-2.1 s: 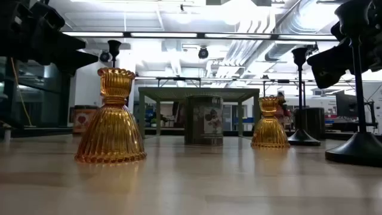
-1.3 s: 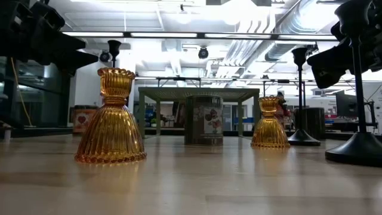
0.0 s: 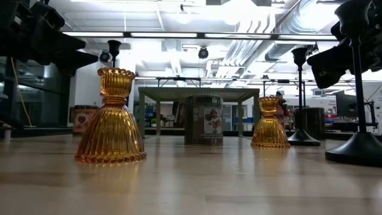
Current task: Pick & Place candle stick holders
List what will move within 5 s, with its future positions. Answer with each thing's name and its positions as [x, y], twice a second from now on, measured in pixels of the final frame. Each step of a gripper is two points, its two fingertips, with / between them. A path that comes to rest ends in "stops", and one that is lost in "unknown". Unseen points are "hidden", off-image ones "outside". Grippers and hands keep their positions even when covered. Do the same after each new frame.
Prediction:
robot's right gripper: [308, 62]/[308, 62] [308, 62]/[308, 62] [306, 63]/[306, 63] [307, 63]/[307, 63] [308, 45]/[308, 45] outside outside [302, 21]/[302, 21] [308, 52]/[315, 55] [306, 71]/[321, 71] [299, 87]/[323, 82]

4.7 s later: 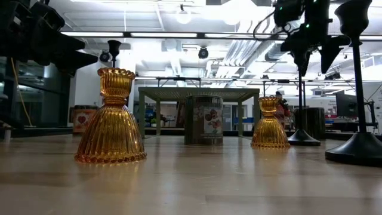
silver metal tin can: [310, 124] [310, 124] [309, 124] [309, 124] [309, 124] [308, 123] [308, 123] [308, 123] [300, 100] [284, 76] [262, 61]
robot's right gripper: [304, 78]/[323, 75] [298, 99]/[325, 95] [297, 109]/[325, 106] [296, 118]/[324, 114] [295, 121]/[322, 118] [296, 121]/[321, 118] [296, 120]/[321, 118] [296, 118]/[321, 116] [292, 98]/[317, 99] [273, 66]/[295, 71] [253, 53]/[271, 58]

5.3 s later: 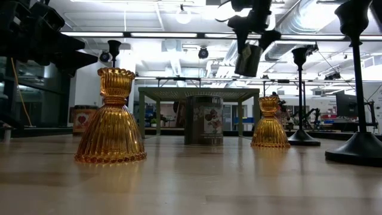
silver metal tin can: [248, 60] [239, 69] [234, 73] [232, 77] [233, 79] [233, 80] [231, 81] stops
robot's right gripper: [240, 54]/[255, 59] [233, 64]/[245, 67] [227, 66]/[245, 70] [224, 72]/[243, 76] [225, 76]/[243, 79] [223, 76]/[243, 79] [219, 74]/[238, 78] [220, 67]/[239, 71] [226, 46]/[244, 53] [235, 25]/[239, 35] [236, 8]/[227, 23]

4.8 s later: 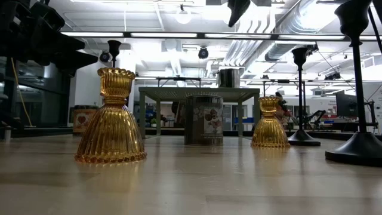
tin can with cartoon label: [204, 121] [204, 121] [204, 121] [204, 121] [204, 121] [203, 121] [201, 121] [200, 121] [200, 121] [201, 121] [199, 111]
robot's right gripper: [237, 13]/[230, 26] [241, 15]/[242, 36] [209, 52]/[237, 63] [191, 70]/[225, 79] [189, 86]/[224, 92] [186, 97]/[222, 103] [183, 109]/[219, 114] [183, 111]/[218, 116] [185, 111]/[217, 116] [185, 110]/[218, 115] [186, 101]/[220, 107]

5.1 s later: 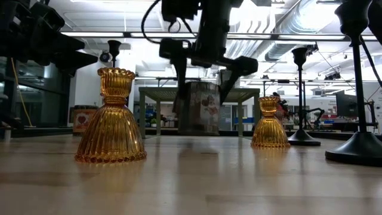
tin can with cartoon label: [199, 109] [200, 65] [201, 22] [208, 48] [204, 68] [206, 74] [205, 75] stops
robot's right gripper: [184, 95]/[217, 102] [176, 38]/[206, 55] [195, 5]/[217, 25] [201, 39]/[221, 50] [197, 58]/[216, 67] [197, 65]/[218, 73] [197, 65]/[217, 74] [196, 65]/[218, 74] [193, 60]/[214, 71] [193, 43]/[212, 55] [191, 45]/[195, 51]

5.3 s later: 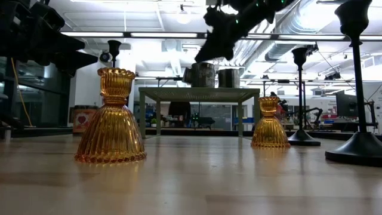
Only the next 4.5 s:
robot's right gripper: [195, 59]/[196, 60] [201, 72]/[201, 72] [203, 72]/[203, 72] [207, 73]/[207, 73] [205, 74]/[205, 74] [199, 71]/[199, 71] [214, 66]/[214, 66] [239, 54]/[239, 54] [272, 29]/[272, 29] [308, 8]/[308, 8]

